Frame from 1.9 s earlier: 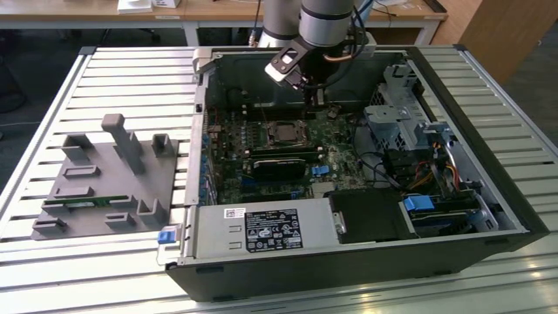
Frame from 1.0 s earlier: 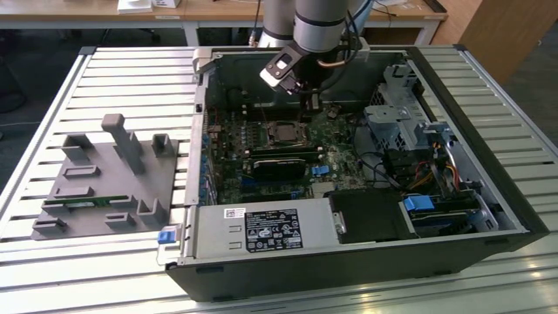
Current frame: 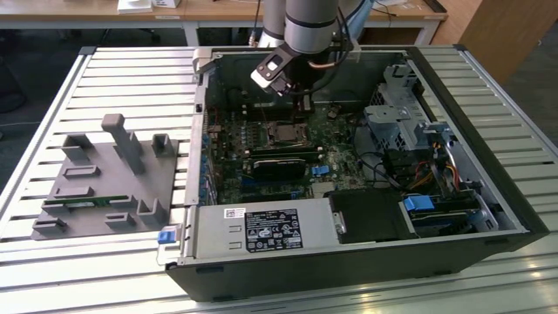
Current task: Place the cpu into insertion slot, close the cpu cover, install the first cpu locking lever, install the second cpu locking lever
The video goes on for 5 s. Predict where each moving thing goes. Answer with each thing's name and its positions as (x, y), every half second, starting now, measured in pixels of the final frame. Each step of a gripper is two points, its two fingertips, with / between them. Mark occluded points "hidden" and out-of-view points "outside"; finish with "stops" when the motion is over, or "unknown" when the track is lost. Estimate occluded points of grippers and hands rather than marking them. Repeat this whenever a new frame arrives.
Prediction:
metal cpu locking lever: (300, 133) (299, 133) (299, 133) (298, 134) (297, 135) (296, 135) (294, 136) (293, 138) (291, 139) stops
gripper: (297, 127)/(297, 126) (297, 129)/(297, 128) (297, 129)/(297, 129) (295, 130)/(295, 129) (293, 130)/(293, 130) (292, 130)/(292, 130) (290, 132)/(290, 131) (286, 132)/(286, 132) (281, 133)/(281, 133) stops

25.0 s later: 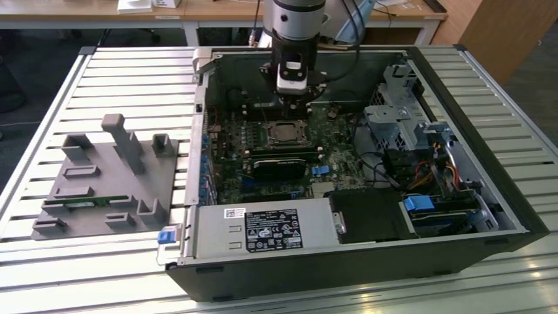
gripper: (288, 119)/(288, 119) (288, 119)/(288, 119) (288, 119)/(288, 119) (288, 119)/(288, 119) (288, 119)/(288, 119) (288, 119)/(288, 119) (288, 119)/(287, 119) (287, 119)/(286, 119) (281, 119)/(281, 119) (280, 119)/(279, 119) (274, 119)/(274, 119)

